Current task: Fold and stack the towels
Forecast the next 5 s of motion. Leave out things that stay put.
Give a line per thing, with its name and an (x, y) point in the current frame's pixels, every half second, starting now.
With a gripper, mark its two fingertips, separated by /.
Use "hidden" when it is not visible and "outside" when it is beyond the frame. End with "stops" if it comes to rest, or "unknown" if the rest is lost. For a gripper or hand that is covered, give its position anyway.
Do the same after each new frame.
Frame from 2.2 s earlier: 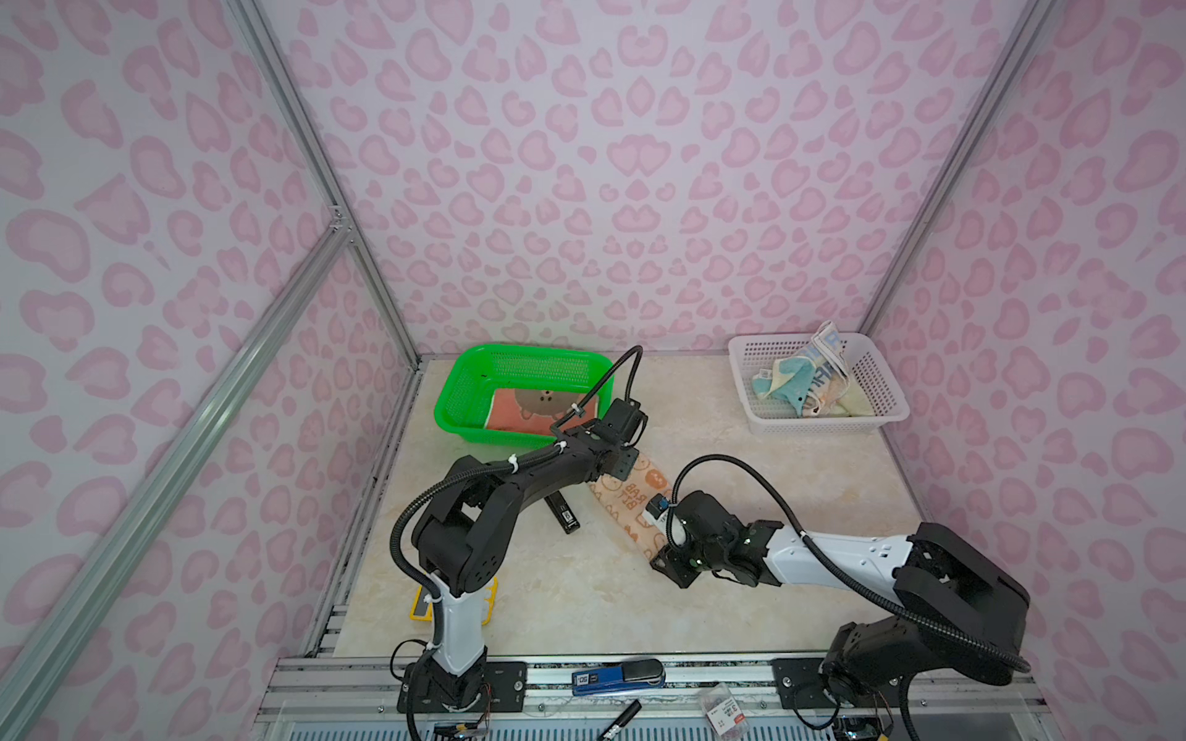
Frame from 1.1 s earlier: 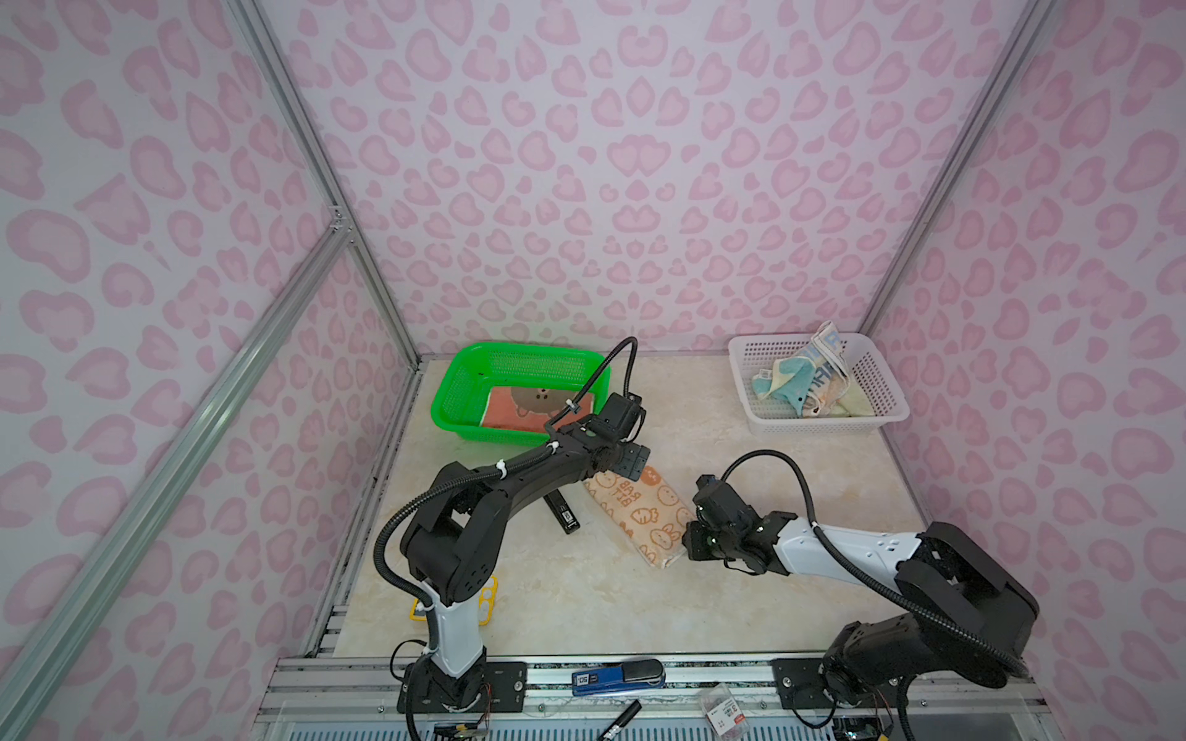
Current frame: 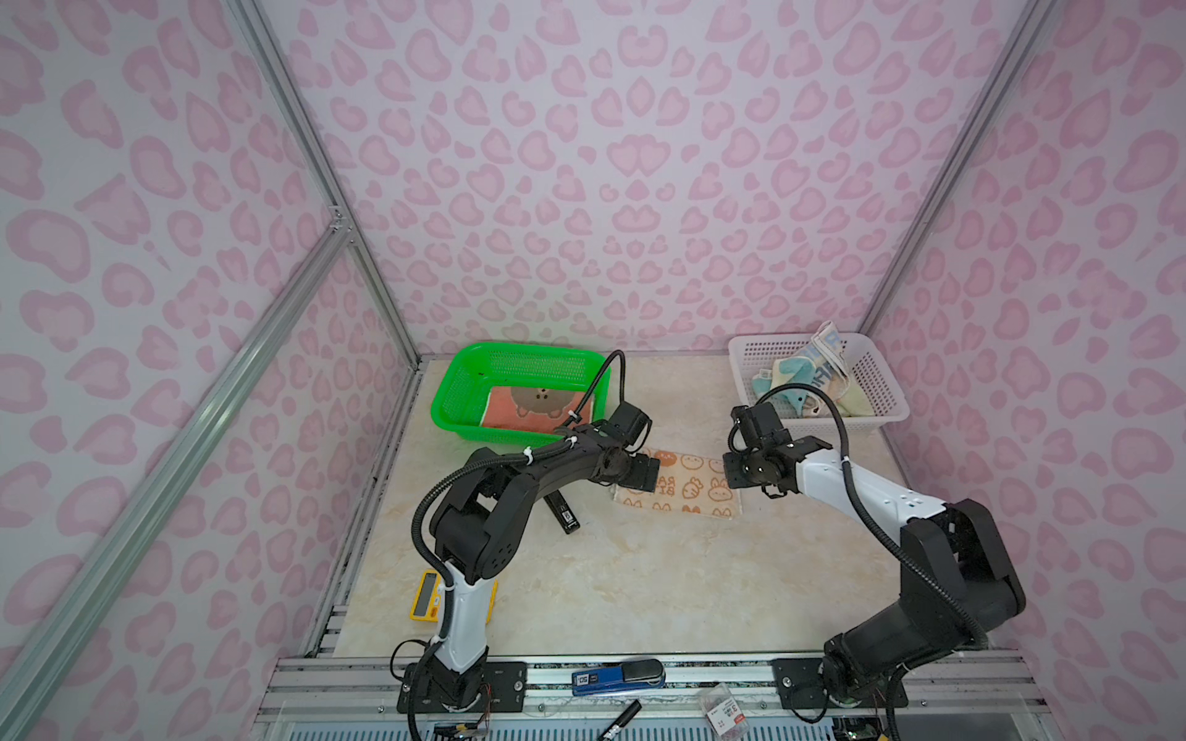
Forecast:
orange patterned towel: (680, 484) (676, 480) (673, 476) (664, 462) (647, 430) (597, 401) (563, 402) (536, 411) stops
robot's left gripper: (615, 474)/(654, 481) (620, 477)/(655, 481) (638, 477)/(654, 478) (644, 467)/(647, 468) (627, 405)/(629, 406) (567, 377)/(570, 377) (519, 383)/(521, 383) (495, 391)/(527, 399) (484, 396)/(525, 405) (495, 381)/(541, 378) (526, 397)/(571, 396)
robot's right gripper: (726, 472)/(745, 469) (693, 504)/(708, 503) (689, 500)/(702, 499) (698, 495)/(718, 494) (729, 500)/(751, 498) (733, 509)/(755, 508) (739, 513)/(762, 512) (748, 511)/(770, 510) (745, 509)/(769, 508) (729, 498)/(753, 495) (771, 415)/(800, 419)

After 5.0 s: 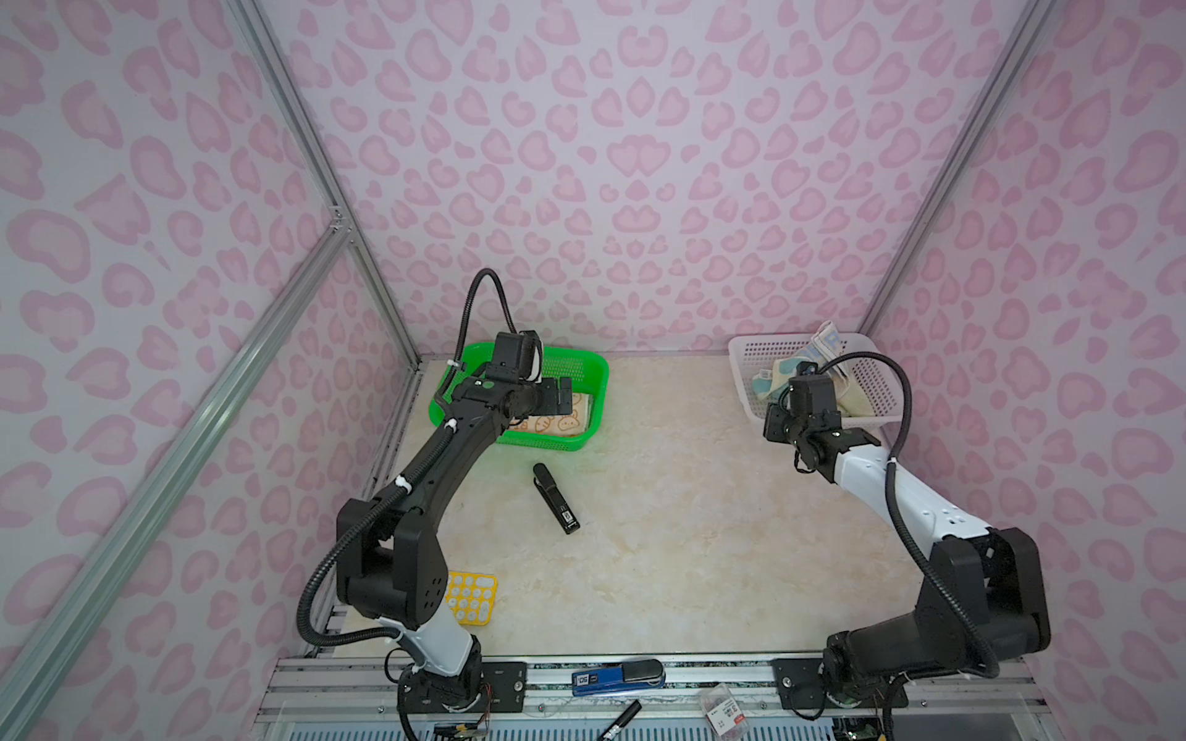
blue and pale yellow towel: (806, 380) (806, 380) (806, 382) (806, 384) (806, 388) (784, 367) (752, 354) (714, 402) (705, 439) stops
robot's left gripper: (526, 397)/(571, 396) (588, 444)/(629, 455) (608, 458)/(648, 470) (606, 458)/(647, 470) (607, 459)/(647, 472) (606, 459)/(648, 472) (599, 455)/(642, 467) (582, 454)/(626, 469) (616, 448)/(660, 468) (642, 433)/(687, 451) (664, 441)/(665, 441)
robot's right gripper: (771, 415)/(800, 419) (780, 384)/(805, 392) (759, 390)/(773, 396) (764, 385)/(765, 385) (783, 365)/(783, 365) (800, 314)/(800, 314) (744, 303)/(744, 303) (684, 380)/(684, 380) (674, 411)/(674, 411) stops

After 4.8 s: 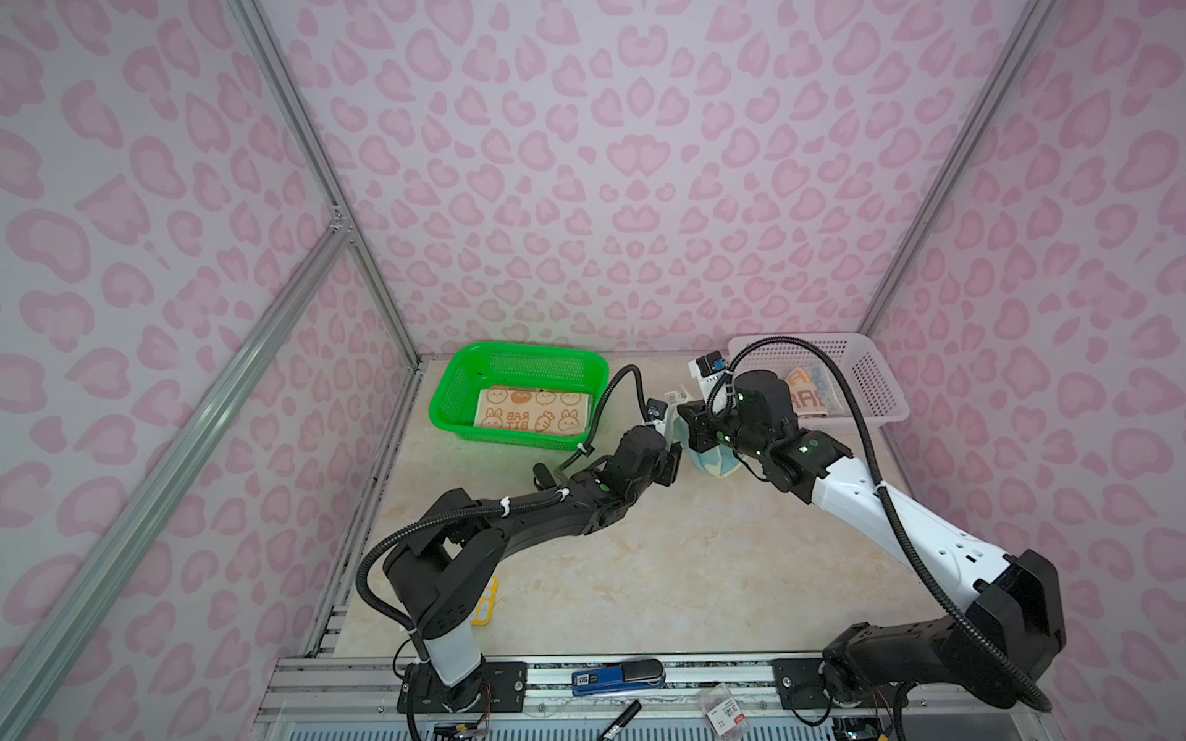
blue and pale yellow towel: (704, 439) (695, 446) (667, 446) (630, 469) (634, 474) (630, 482) (634, 493) (630, 495) stops
robot's left gripper: (651, 436)/(680, 445) (636, 432)/(638, 433) (580, 430)/(581, 430) (587, 454)/(589, 455) (610, 455)/(611, 457) (609, 442)/(610, 443) (587, 473)/(588, 474) (554, 504)/(555, 505) (541, 506)/(543, 507) stops
robot's right gripper: (678, 408)/(679, 408) (682, 419)/(682, 419) (639, 454)/(640, 453) (650, 497)/(657, 492) (644, 476)/(657, 461) (630, 488)/(635, 467) (627, 498)/(635, 481) (626, 494)/(636, 479) (623, 508)/(633, 497) (623, 517)/(633, 507) (618, 515)/(627, 508)

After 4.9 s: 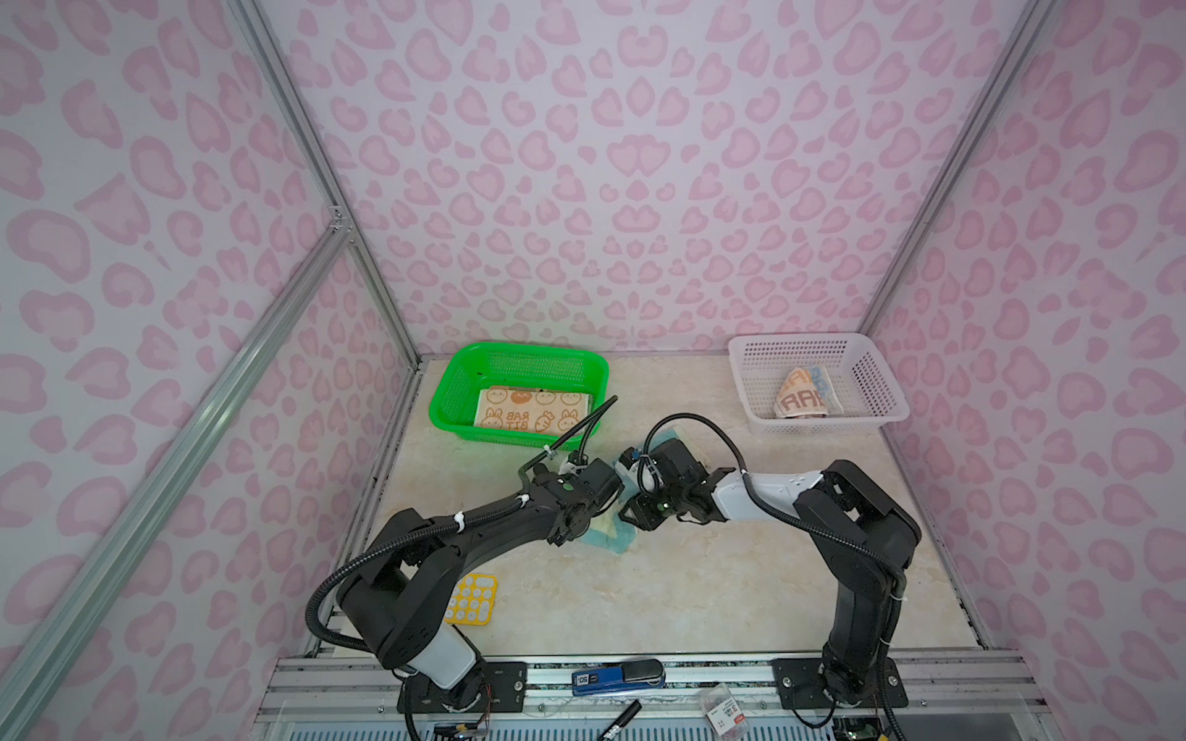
blue and pale yellow towel: (625, 500) (623, 500) (621, 500) (619, 499) (618, 498) (621, 495) (623, 492) (625, 491) (624, 491) (633, 472) (659, 440)
robot's left gripper: (541, 508)/(542, 509) (541, 506)/(543, 507) (541, 501)/(543, 501) (543, 490)/(545, 491) (552, 472)/(553, 473) (551, 466)/(552, 466) (549, 464)/(551, 465) (548, 465)/(550, 465) (548, 465)/(549, 466) (558, 452)/(559, 452) (587, 379)/(589, 380)
robot's right gripper: (621, 517)/(631, 508) (631, 512)/(631, 511) (634, 504)/(643, 495) (598, 503)/(604, 486) (588, 506)/(589, 497) (598, 516)/(599, 510) (604, 520)/(607, 514) (602, 522)/(606, 513) (598, 525)/(599, 525) (630, 468)/(630, 468) (698, 365)/(699, 365)

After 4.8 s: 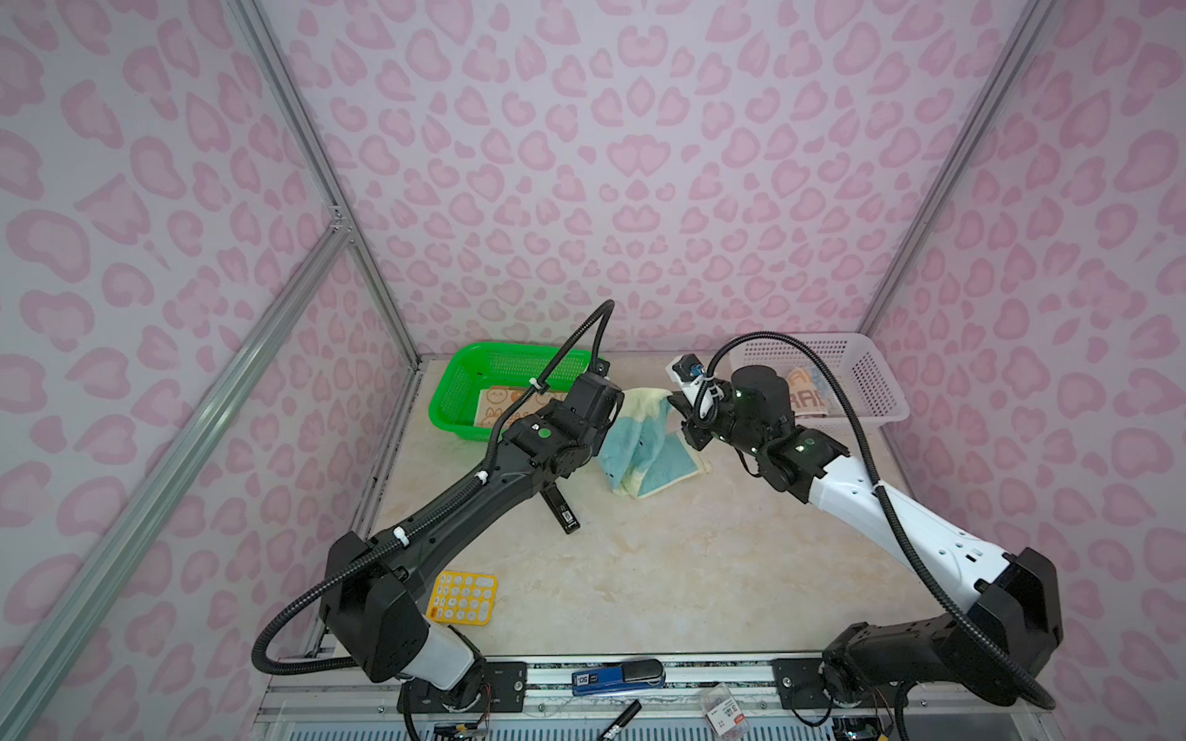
blue and pale yellow towel: (649, 443) (675, 436) (697, 435) (699, 461) (693, 441) (687, 455) (684, 452) (686, 443) (689, 448) (686, 448) (668, 453)
robot's left gripper: (576, 413)/(578, 414) (612, 353)/(613, 354) (626, 359)/(628, 360) (640, 356)/(642, 358) (645, 354)/(646, 355) (643, 386)/(644, 387) (641, 374)/(642, 375) (646, 365)/(648, 365) (646, 382)/(647, 383) (629, 357)/(631, 358) (618, 390)/(620, 391)
robot's right gripper: (669, 398)/(669, 398) (744, 343)/(744, 343) (791, 366)/(791, 365) (790, 359)/(791, 359) (770, 373)/(770, 373) (752, 407)/(753, 407) (742, 399)/(742, 399) (748, 372)/(748, 372) (746, 380)/(746, 379) (760, 378)/(760, 378) (762, 407)/(762, 406)

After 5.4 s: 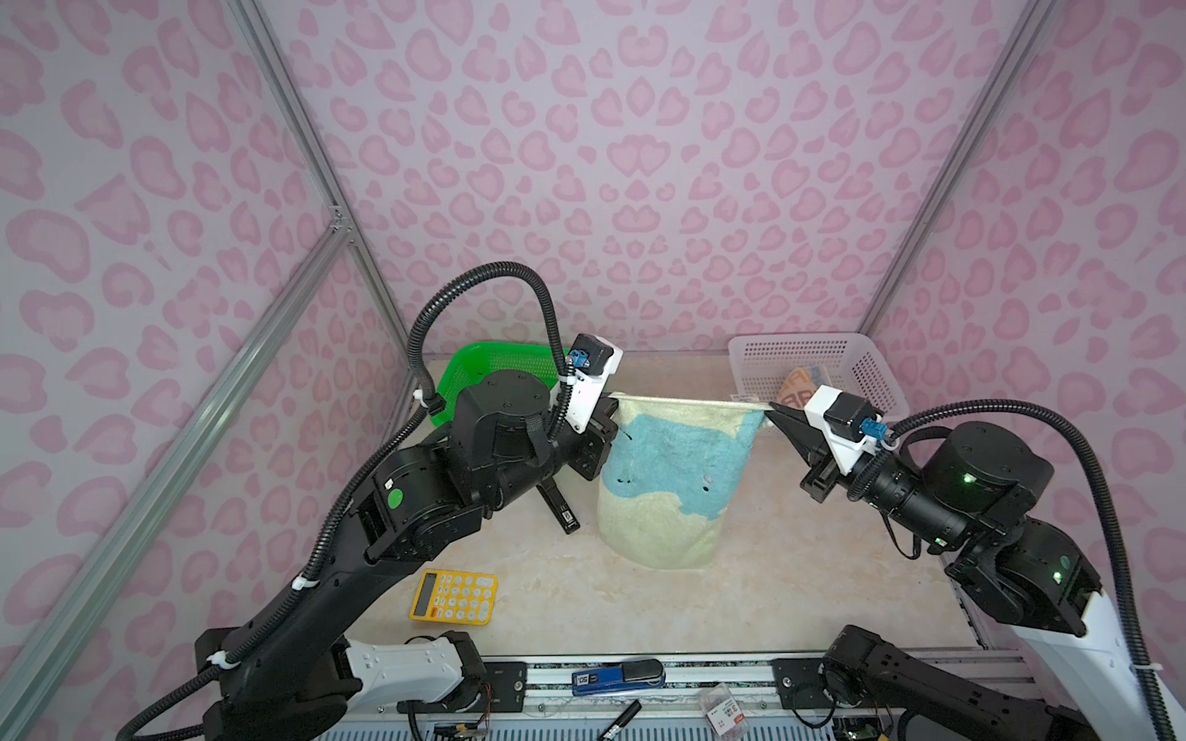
blue and pale yellow towel: (673, 478) (680, 480) (682, 461) (687, 420) (688, 411) (682, 442) (675, 457) (671, 463) (668, 469) (665, 487) (663, 489)
robot's left gripper: (617, 396)/(619, 398) (620, 397)/(622, 398) (636, 361)/(638, 362) (634, 334)/(636, 334) (633, 334)/(635, 334) (624, 362)/(626, 363) (638, 354)/(640, 355) (646, 363)/(648, 364) (640, 394)/(641, 395) (632, 427)/(633, 428) (623, 427)/(625, 428)
robot's right gripper: (768, 407)/(769, 406) (768, 402)/(768, 401) (768, 376)/(769, 376) (751, 353)/(752, 352) (766, 357)/(767, 356) (778, 377)/(778, 377) (759, 371)/(759, 370) (740, 383)/(740, 383) (733, 408)/(734, 408) (727, 451)/(727, 451) (718, 465)/(718, 465)

